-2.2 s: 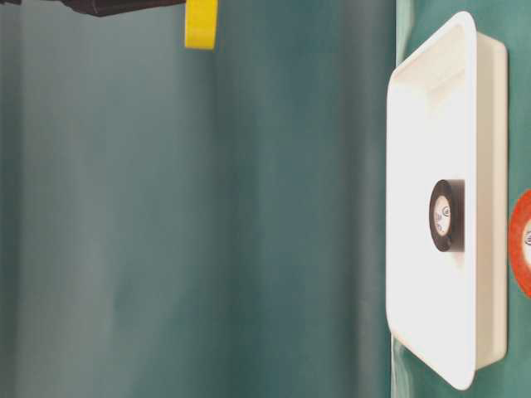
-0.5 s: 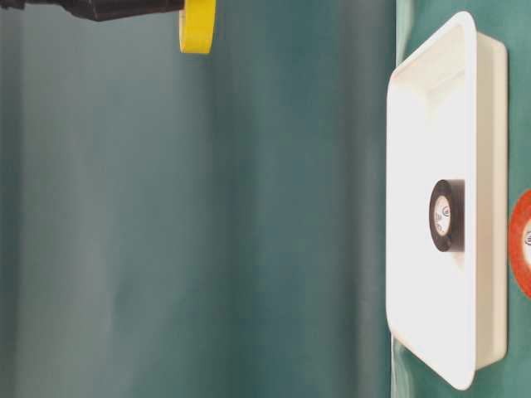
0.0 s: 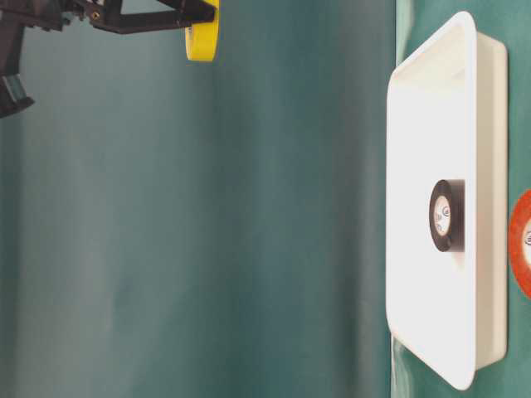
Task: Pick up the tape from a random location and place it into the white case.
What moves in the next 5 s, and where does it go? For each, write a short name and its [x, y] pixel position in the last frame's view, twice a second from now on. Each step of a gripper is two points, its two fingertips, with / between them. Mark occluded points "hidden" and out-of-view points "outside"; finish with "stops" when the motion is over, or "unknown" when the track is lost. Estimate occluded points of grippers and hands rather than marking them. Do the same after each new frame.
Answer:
yellow tape roll: [202, 21] [211, 22] [229, 87] [230, 138] [230, 138] [261, 139] [336, 141] [373, 140] [402, 139] [426, 138] [431, 136]
right gripper: [215, 13]/[212, 17] [224, 21]/[220, 24] [243, 89]/[238, 90] [244, 144]/[238, 141] [245, 144]/[239, 142] [277, 145]/[271, 142] [355, 146]/[348, 144] [394, 147]/[386, 144] [425, 147]/[416, 144] [440, 147]/[430, 144] [398, 151]/[388, 147]

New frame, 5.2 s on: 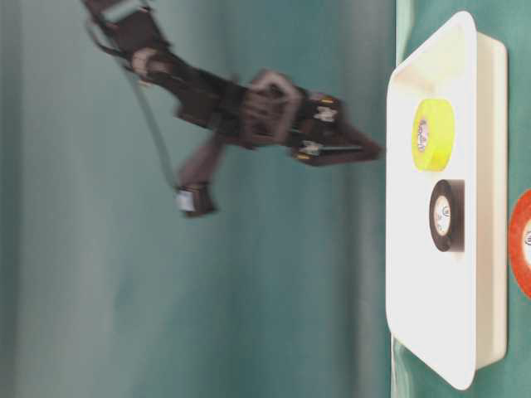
right gripper: [382, 152]/[373, 148] [240, 123]/[235, 124] [224, 120]/[220, 121] [223, 120]/[220, 122] [223, 120]/[220, 123] outside outside outside outside outside outside

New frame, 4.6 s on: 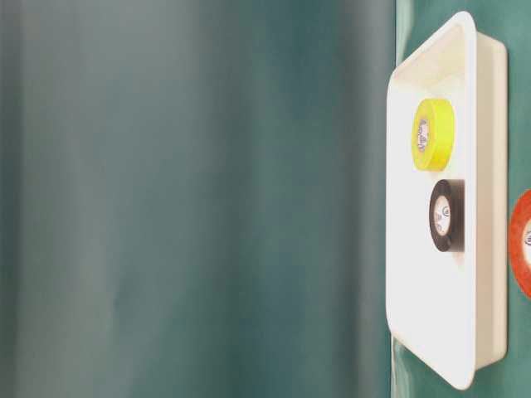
left gripper: outside outside [258, 312]/[246, 300] [266, 231]/[248, 216] [304, 213]/[282, 201] [337, 221]/[313, 207] [343, 227]/[318, 211] [348, 229]/[323, 213] [433, 232]/[393, 218] [529, 259]/[508, 238] outside

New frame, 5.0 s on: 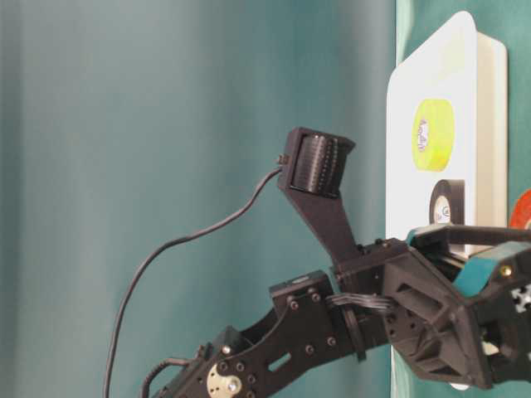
red tape roll: [529, 244] [529, 246] [529, 246] [521, 264] [413, 277] [259, 288] [189, 301] [188, 302] [192, 284] [199, 271] [202, 267]
left gripper: outside outside outside [529, 290]/[524, 276] [437, 288]/[423, 275] [284, 298]/[268, 287] [203, 312]/[194, 301] [203, 312]/[193, 302] [208, 291]/[198, 282] [214, 271]/[205, 268] [216, 265]/[208, 264]

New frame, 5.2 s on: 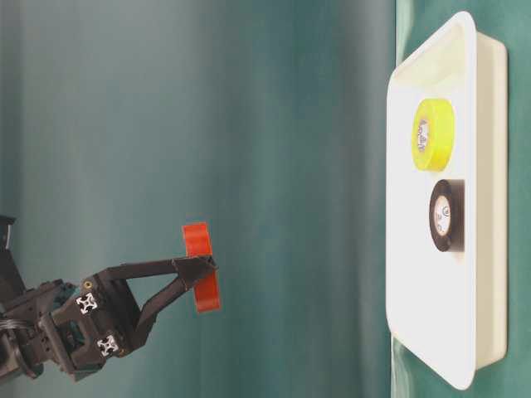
red tape roll: [202, 267] [265, 267] [375, 278] [420, 287] [435, 289] [450, 291] stops
left gripper: [216, 265]/[208, 264] [283, 265]/[274, 264] [399, 274]/[388, 273] [447, 282]/[434, 281] [459, 285]/[444, 282] [472, 288]/[455, 284] [361, 288]/[351, 286] [271, 284]/[265, 279] [272, 295]/[261, 282] [273, 307]/[257, 284] [246, 335]/[232, 316]

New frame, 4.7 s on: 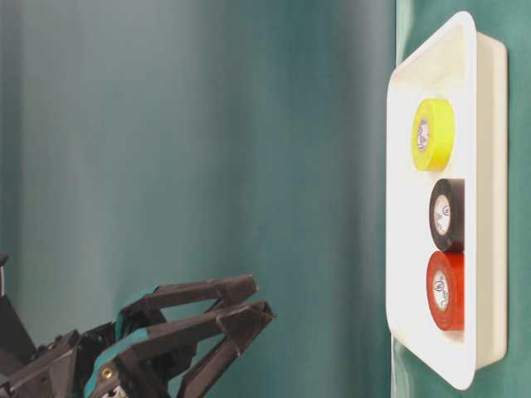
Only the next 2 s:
left gripper: [273, 312]/[256, 284] [229, 350]/[217, 335] [186, 389]/[178, 386] [192, 396]/[183, 395] [209, 396]/[199, 394]

